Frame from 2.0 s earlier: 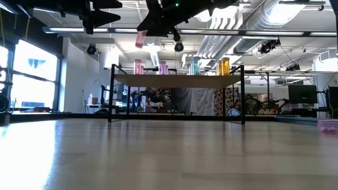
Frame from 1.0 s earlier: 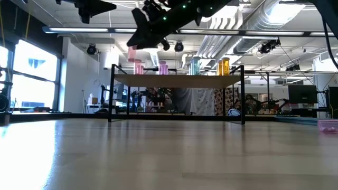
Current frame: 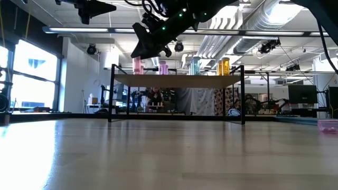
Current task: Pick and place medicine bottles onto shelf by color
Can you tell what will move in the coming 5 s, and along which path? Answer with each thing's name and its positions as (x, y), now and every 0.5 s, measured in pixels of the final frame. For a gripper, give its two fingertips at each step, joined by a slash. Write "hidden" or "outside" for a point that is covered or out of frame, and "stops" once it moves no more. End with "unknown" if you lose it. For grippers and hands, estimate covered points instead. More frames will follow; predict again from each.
robot's left gripper: (116, 7)/outside (116, 7)/outside (116, 8)/outside (116, 8)/outside (116, 8)/outside (116, 8)/outside (116, 9)/outside (115, 18)/(117, 8) (115, 22)/(116, 13) (115, 22)/(116, 13) (113, 25)/(116, 16)
robot's right gripper: (133, 56)/(137, 58) (134, 59)/(138, 61) (132, 58)/(136, 60) (131, 58)/(135, 61) (131, 59)/(135, 61) (130, 58)/(136, 61) (131, 50)/(136, 54) (140, 34)/(146, 39) (169, 40)/(175, 43) (220, 49)/(223, 49) (283, 54)/(287, 57)

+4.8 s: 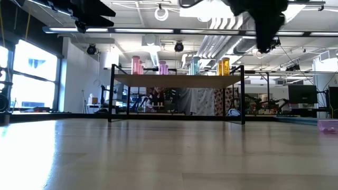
purple medicine bottle: (334, 126) (334, 126) (334, 126) (333, 126) (331, 125) (330, 125) (282, 85) (226, 35) (196, 25) (174, 17) (156, 10)
robot's left gripper: (114, 24)/(116, 15) (113, 25)/(117, 15) (119, 36)/(123, 26) (122, 35)/(126, 24) (122, 35)/(126, 24) (122, 35)/(126, 24) (124, 30)/(124, 15) (130, 13)/outside (135, 24)/(136, 0) (127, 27)/outside (137, 9)/outside
robot's right gripper: (257, 50)/(260, 53) (313, 65)/(318, 69) outside outside outside outside (283, 83)/(287, 90) (226, 29)/(228, 37) (205, 29)/(205, 35) (171, 27)/(169, 31) (166, 19)/(163, 19)

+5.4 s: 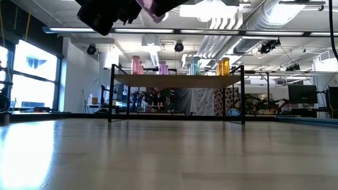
purple medicine bottle: (150, 6) hidden hidden hidden hidden (156, 1) (155, 0) (157, 0) (161, 1) (166, 1) (167, 1)
robot's left gripper: (137, 2)/outside outside outside outside outside outside outside (157, 3)/outside (167, 11)/(166, 4) (173, 7)/(174, 2) (172, 7)/(174, 3)
robot's right gripper: (158, 16)/(155, 14) outside outside outside outside outside (162, 2)/(162, 0) outside outside outside outside

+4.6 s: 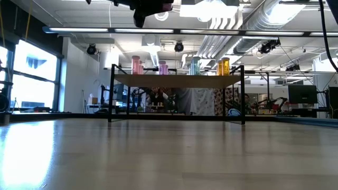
purple medicine bottle: (167, 1) (167, 1) (167, 1) (167, 1) (168, 2) (175, 5) (179, 19) (169, 36) (176, 26) (173, 34) (168, 48)
robot's left gripper: (173, 8)/(174, 3) (172, 8)/(174, 3) (172, 8)/(174, 3) (172, 8)/(174, 3) (172, 9)/(175, 2) (166, 15)/(171, 4) (150, 5)/outside (142, 3)/outside stops
robot's right gripper: outside outside outside outside outside outside/(174, 5) (180, 10)/(182, 13) (165, 31)/(168, 36) (174, 24)/(177, 29) (167, 23)/(170, 28) (161, 44)/(163, 46)

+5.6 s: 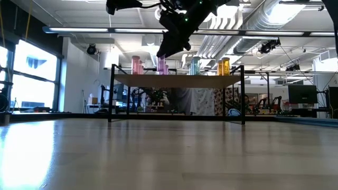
robot's left gripper: (142, 4)/outside (142, 4)/outside (142, 4)/outside (142, 4)/outside (141, 4)/outside outside (99, 16)/outside (93, 41)/(87, 26) stops
robot's right gripper: (159, 56)/(161, 57) (159, 60)/(162, 61) (159, 60)/(162, 62) (159, 60)/(163, 61) (158, 46)/(161, 48) outside/(160, 2) outside outside outside outside (275, 23)/(269, 32)

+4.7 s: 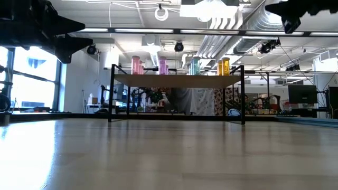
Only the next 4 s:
robot's right gripper: outside/(265, 7) (277, 30)/(271, 40) (274, 40)/(269, 48) stops

